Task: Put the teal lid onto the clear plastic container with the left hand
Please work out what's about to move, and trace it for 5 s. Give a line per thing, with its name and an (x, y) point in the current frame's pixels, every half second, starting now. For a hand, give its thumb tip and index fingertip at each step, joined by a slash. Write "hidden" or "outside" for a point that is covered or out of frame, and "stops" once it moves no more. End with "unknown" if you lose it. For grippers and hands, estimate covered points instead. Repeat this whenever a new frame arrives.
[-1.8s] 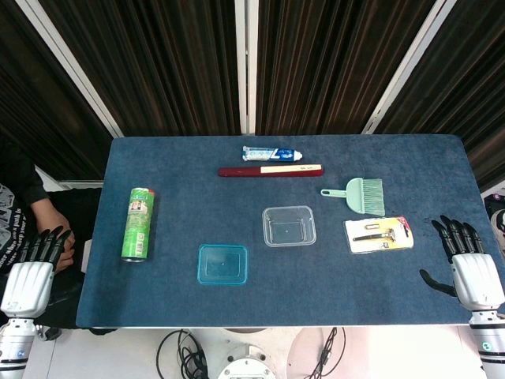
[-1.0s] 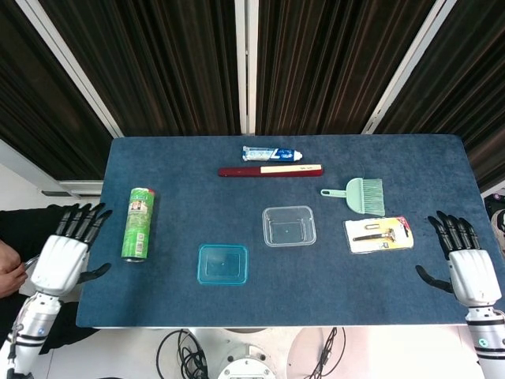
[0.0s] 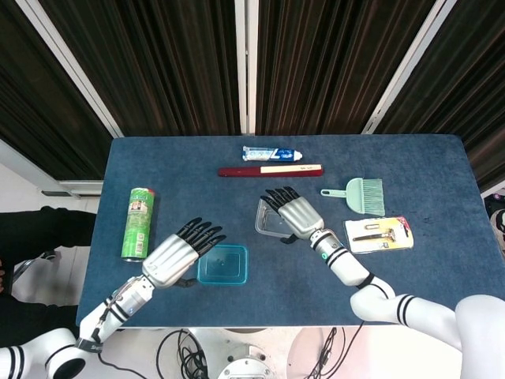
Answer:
teal lid: (223, 265) (223, 265) (223, 265) (223, 265) (223, 266) (223, 269) (222, 270) (221, 269) (231, 257) (254, 237) (288, 220)
left robot hand: (198, 280)/(226, 236) (211, 291)/(242, 249) (217, 299)/(247, 256) (216, 288)/(238, 247) (215, 286)/(234, 244) (216, 291)/(235, 246) (217, 295)/(235, 247) (214, 295)/(233, 247) (218, 280)/(245, 236) (233, 255)/(270, 217) (266, 234)/(307, 202)
right robot hand: (281, 240)/(261, 197) (280, 237)/(260, 193) (335, 242)/(325, 192) (358, 250)/(354, 197) (364, 252)/(364, 200) (364, 254)/(365, 201) (365, 255)/(365, 203) (364, 256)/(365, 203) (372, 255)/(377, 202) (387, 255)/(398, 201) (392, 256)/(406, 203)

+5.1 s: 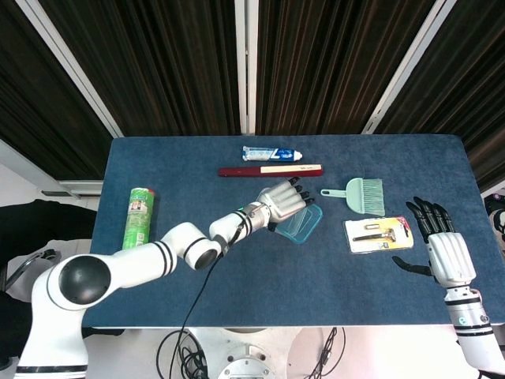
teal lid: (295, 217) (285, 212) (282, 214) stops
left robot hand: (273, 231)/(314, 200) (267, 225)/(305, 193) (264, 227)/(301, 197) (266, 228)/(301, 196) (267, 229)/(301, 197) (266, 229)/(301, 194) (258, 231)/(291, 197) (252, 234)/(283, 200) (250, 235)/(280, 201) (244, 245)/(274, 210) (239, 251)/(269, 217)

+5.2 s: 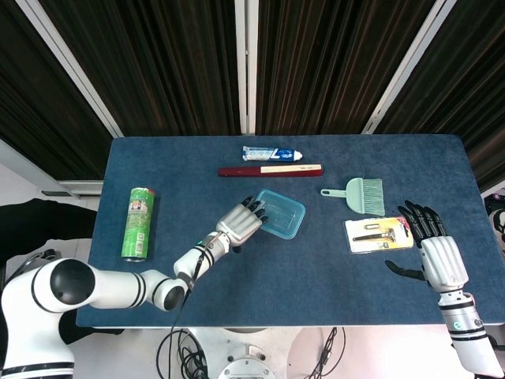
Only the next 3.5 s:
left robot hand: (238, 252)/(268, 218) (255, 254)/(287, 221) (258, 260)/(291, 230) (258, 261)/(291, 231) (256, 263)/(290, 233) (241, 246)/(264, 209) (158, 227)/(158, 183) (92, 249)/(77, 205)
right robot hand: (386, 261)/(398, 207) (387, 261)/(398, 207) (387, 261)/(400, 208) (387, 261)/(401, 208) (388, 262)/(402, 208) (395, 261)/(411, 207) (412, 257)/(431, 203) (417, 261)/(438, 208)

